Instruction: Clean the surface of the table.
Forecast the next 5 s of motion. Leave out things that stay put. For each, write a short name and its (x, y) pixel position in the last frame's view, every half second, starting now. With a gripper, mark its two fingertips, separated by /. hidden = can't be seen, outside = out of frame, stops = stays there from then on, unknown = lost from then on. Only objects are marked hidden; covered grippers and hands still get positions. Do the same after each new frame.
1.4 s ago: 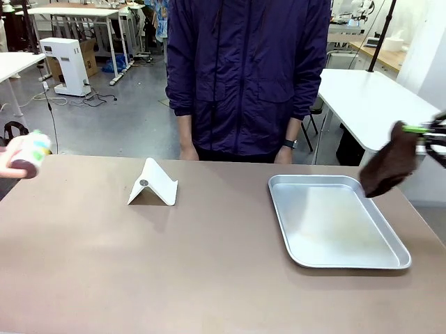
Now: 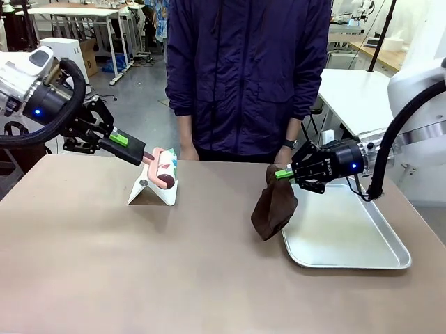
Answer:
pink lint roller with black handle: (142, 159) (147, 160) (158, 162) (164, 169) (159, 175) stops
brown cloth: (275, 204) (266, 204) (245, 200) (246, 208) (246, 211) stops
robot's left gripper: (128, 145)/(123, 151) (130, 146)/(125, 152) (150, 147)/(145, 152) (158, 156)/(152, 160) (154, 162)/(147, 165) (154, 162)/(148, 165) (155, 161)/(147, 165) (156, 161)/(140, 168) (157, 152)/(130, 165) (153, 140)/(126, 156) (130, 136)/(108, 161)
robot's right gripper: (276, 180)/(275, 178) (272, 184)/(271, 181) (245, 176)/(243, 174) (247, 194)/(245, 192) (248, 196)/(246, 195) (247, 200)/(245, 198) (247, 201)/(245, 199) (257, 207)/(238, 190) (261, 208)/(238, 187) (264, 208)/(240, 188) (283, 187)/(259, 163)

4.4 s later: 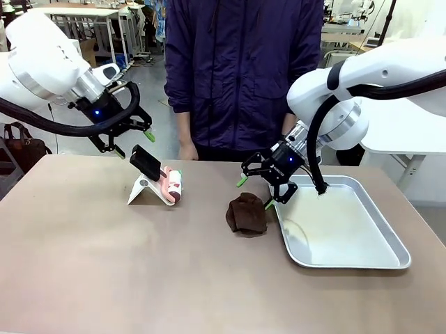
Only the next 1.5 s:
robot's left gripper: (154, 143)/(127, 158) (136, 133)/(112, 156) (101, 131)/(95, 165) (82, 132)/(85, 169)
robot's right gripper: (262, 208)/(238, 187) (279, 193)/(253, 171) (307, 177)/(301, 138) (317, 180)/(322, 142)

